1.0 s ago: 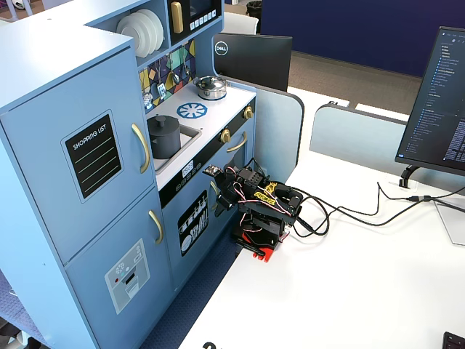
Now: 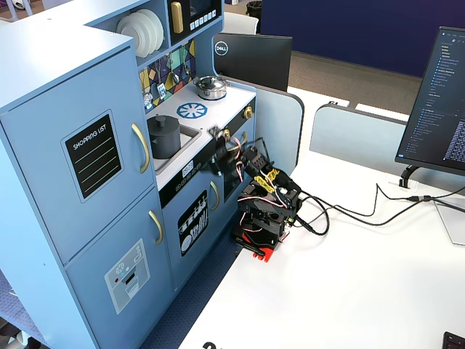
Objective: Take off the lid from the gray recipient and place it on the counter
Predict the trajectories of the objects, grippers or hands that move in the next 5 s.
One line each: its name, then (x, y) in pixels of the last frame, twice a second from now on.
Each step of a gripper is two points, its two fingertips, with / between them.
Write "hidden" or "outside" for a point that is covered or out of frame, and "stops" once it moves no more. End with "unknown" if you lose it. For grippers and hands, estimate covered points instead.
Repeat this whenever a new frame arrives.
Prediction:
gray round lid with knob: (163, 124) (163, 124) (163, 124) (163, 124) (163, 124) (177, 114) (198, 102) (208, 111) (206, 116) stops
black robot gripper: (215, 174)/(220, 174) (179, 135)/(190, 128) (160, 123)/(175, 116) (152, 126)/(159, 117) (153, 125)/(156, 119) (170, 113)/(172, 108) (193, 100)/(196, 96) (202, 109)/(206, 106) (199, 115)/(206, 111) (200, 124)/(209, 121) (207, 137)/(216, 138)

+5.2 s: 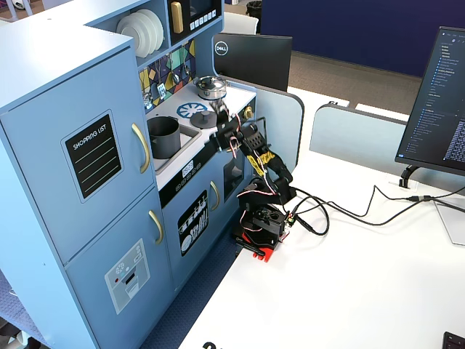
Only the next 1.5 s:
black robot gripper: (210, 142)/(219, 145) (206, 193)/(209, 191) (213, 214)/(215, 212) (216, 215)/(218, 213)

